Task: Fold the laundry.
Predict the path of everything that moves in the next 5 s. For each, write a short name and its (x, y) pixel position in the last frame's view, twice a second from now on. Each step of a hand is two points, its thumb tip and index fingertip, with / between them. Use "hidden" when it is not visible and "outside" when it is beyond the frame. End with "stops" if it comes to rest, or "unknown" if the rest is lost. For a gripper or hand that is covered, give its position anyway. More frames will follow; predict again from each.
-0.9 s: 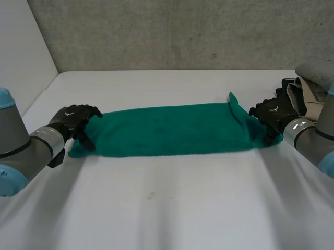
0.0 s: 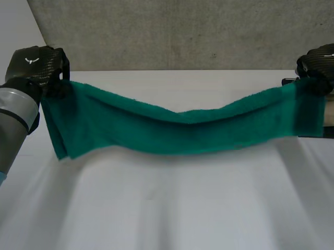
green towel: (180, 123) (178, 136) (176, 149) (176, 149) (175, 148) (176, 148) (180, 147) (183, 131) (202, 47) (185, 85) (168, 134)
left black-gloved robot hand: (65, 93)/(66, 82) (75, 130)/(81, 109) (86, 168)/(95, 136) (89, 163)/(98, 135) (93, 159)/(100, 134) (97, 157)/(104, 135) (98, 165)/(108, 142) (96, 167)/(106, 144) outside (96, 149)/(99, 137) (94, 150)/(97, 138)
right black-gloved robot hand: (309, 90)/(302, 79) (297, 122)/(285, 104) (285, 154)/(269, 130) (283, 147)/(269, 126) (282, 139)/(269, 122) (280, 127)/(269, 115) (276, 108)/(269, 100) (278, 116)/(272, 108) outside (259, 139)/(254, 133) (263, 144)/(257, 137)

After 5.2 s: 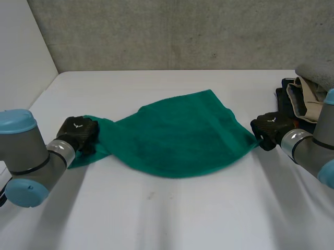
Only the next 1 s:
green towel: (168, 135) (169, 108) (178, 64)
left black-gloved robot hand: (92, 151)/(96, 139) (49, 82)/(49, 73) outside
right black-gloved robot hand: (265, 147)/(259, 141) (319, 78)/(314, 66) outside

